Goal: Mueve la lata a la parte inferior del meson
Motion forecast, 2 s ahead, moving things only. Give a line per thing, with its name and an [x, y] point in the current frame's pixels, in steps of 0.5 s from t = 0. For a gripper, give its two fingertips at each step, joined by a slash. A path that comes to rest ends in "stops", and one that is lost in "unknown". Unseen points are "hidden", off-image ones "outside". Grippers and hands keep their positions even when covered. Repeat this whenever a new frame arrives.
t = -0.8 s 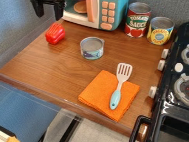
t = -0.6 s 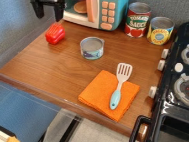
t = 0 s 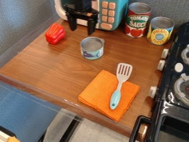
small tuna can: [92, 48] [92, 48] [92, 48] [92, 49] [79, 57]
black robot gripper: [74, 30]/[90, 35] [85, 25]/[103, 29] [93, 33]/[110, 38] [92, 43]/[108, 49] [78, 51]/[94, 58]

